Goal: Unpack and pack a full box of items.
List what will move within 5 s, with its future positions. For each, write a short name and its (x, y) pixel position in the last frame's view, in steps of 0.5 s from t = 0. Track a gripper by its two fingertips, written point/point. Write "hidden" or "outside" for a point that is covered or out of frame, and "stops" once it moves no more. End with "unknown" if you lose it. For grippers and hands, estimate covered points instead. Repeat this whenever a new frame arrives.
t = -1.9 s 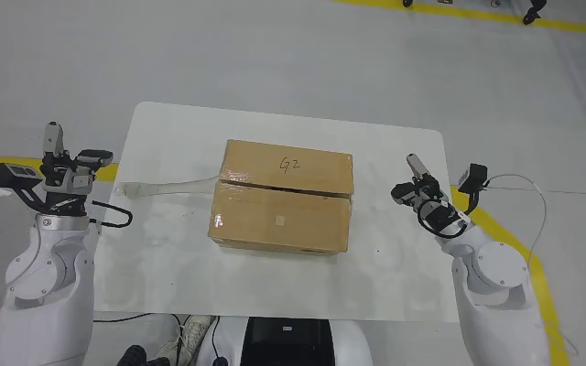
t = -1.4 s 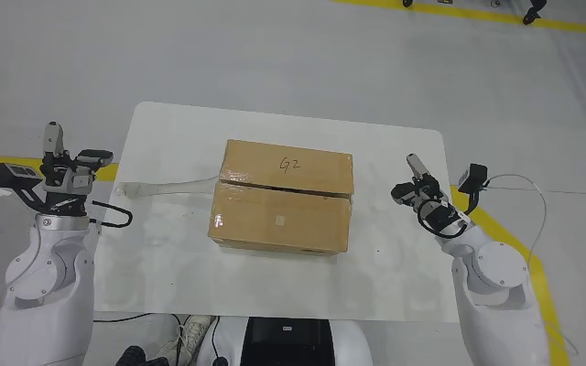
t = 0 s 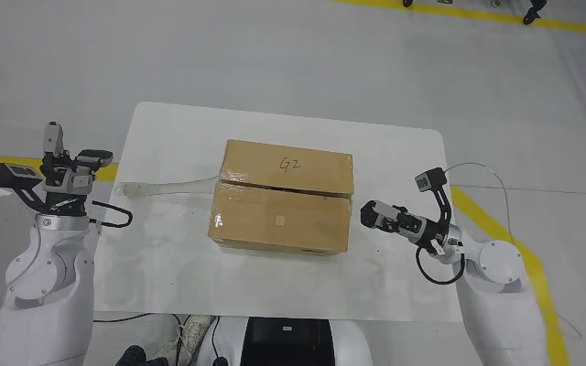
right gripper: (375, 205)/(362, 214) (369, 206)/(357, 215) (363, 208)/(352, 215) (362, 218)/(349, 223) (362, 229)/(346, 231) (357, 250)/(340, 244) (335, 304)/(323, 278) (309, 319)/(314, 289) (296, 307)/(313, 278) (293, 305)/(312, 276) (305, 295)/(317, 271)

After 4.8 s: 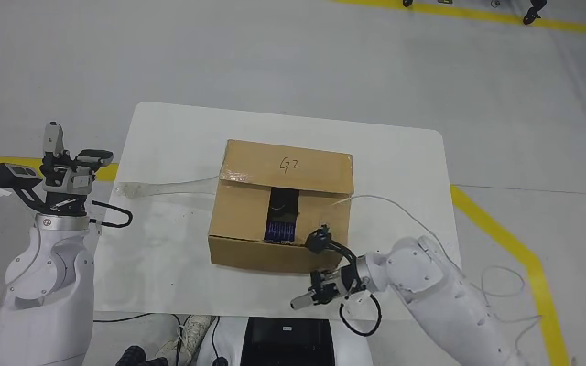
left gripper: (53, 124)/(111, 156) (53, 124)/(111, 156) (53, 124)/(111, 156) (53, 124)/(111, 156) (53, 124)/(111, 156) (53, 124)/(111, 156) (67, 125)/(123, 158) (103, 130)/(157, 163) (149, 140)/(198, 172) (177, 161)/(216, 185) (181, 164)/(217, 186)
right gripper: (292, 305)/(311, 276) (323, 280)/(325, 263) (368, 242)/(356, 240) (412, 204)/(387, 217) (428, 192)/(396, 210) stops

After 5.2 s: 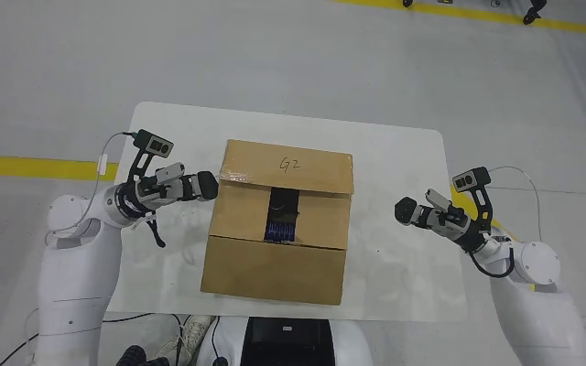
left gripper: (182, 166)/(217, 186) (208, 186)/(233, 206) (226, 196)/(240, 214) (227, 177)/(237, 200) (230, 163)/(238, 187) (229, 145)/(236, 171) (232, 117)/(240, 148) (234, 90)/(244, 124) (234, 85)/(243, 119) (238, 84)/(242, 121) (246, 93)/(244, 129)

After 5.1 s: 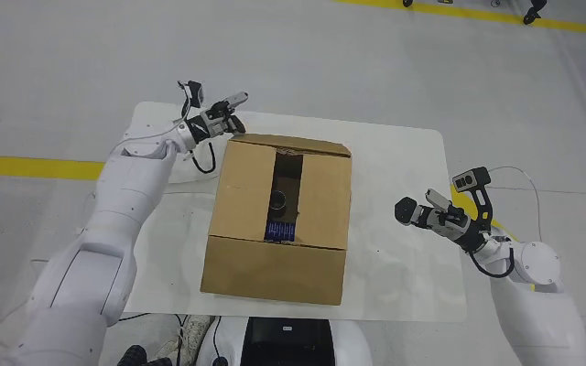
left gripper: (247, 95)/(244, 131) (212, 91)/(224, 125) (176, 92)/(201, 124) (145, 115)/(169, 142) (120, 132)/(143, 157) (118, 133)/(141, 157) (117, 133)/(141, 157) (117, 133)/(141, 157) (117, 133)/(141, 157) (121, 134)/(143, 158) (137, 139)/(149, 163)
right gripper: (428, 192)/(396, 210) (428, 192)/(396, 210) (428, 192)/(396, 210) (428, 192)/(396, 210) (428, 192)/(396, 210) (428, 192)/(396, 210) (380, 195)/(361, 213) (321, 199)/(316, 218) (305, 200)/(305, 220) (291, 204)/(296, 222) (263, 209)/(277, 226)

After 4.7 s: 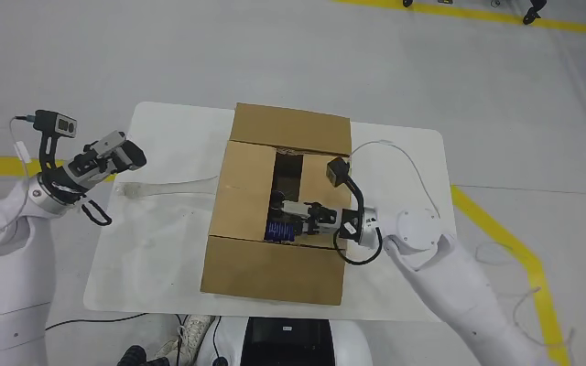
left gripper: (124, 135)/(145, 159) (140, 141)/(151, 164) (138, 140)/(153, 162) (134, 138)/(157, 160) (130, 135)/(162, 158) (141, 144)/(171, 166) (174, 170)/(187, 189) (207, 196)/(203, 212) (220, 188)/(215, 204) (229, 171)/(226, 188) (256, 167)/(247, 184)
right gripper: (282, 206)/(289, 224) (256, 209)/(272, 225) (242, 203)/(261, 220) (209, 207)/(231, 223) (176, 210)/(201, 225) (176, 207)/(200, 223) (226, 195)/(241, 212) (277, 183)/(283, 202) (304, 186)/(305, 205) (326, 194)/(323, 211) (337, 201)/(333, 218)

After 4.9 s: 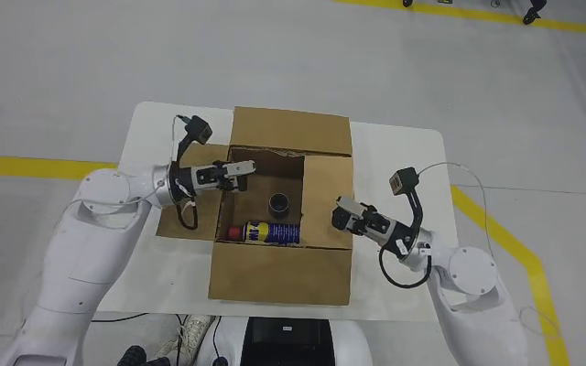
left gripper: (255, 167)/(246, 184) (262, 167)/(251, 185) (278, 164)/(263, 183) (302, 167)/(282, 183) (325, 169)/(301, 184) (327, 161)/(308, 177) (329, 157)/(311, 175) (325, 160)/(315, 176) (301, 164)/(300, 177) (282, 165)/(284, 177) (249, 159)/(253, 171)
right gripper: (338, 200)/(333, 218) (335, 204)/(330, 221) (325, 210)/(322, 228) (319, 221)/(318, 237) (312, 231)/(313, 246) (296, 248)/(304, 259) (284, 257)/(299, 266) (294, 246)/(311, 257) (320, 231)/(332, 245) (348, 217)/(357, 235) (364, 209)/(373, 233)

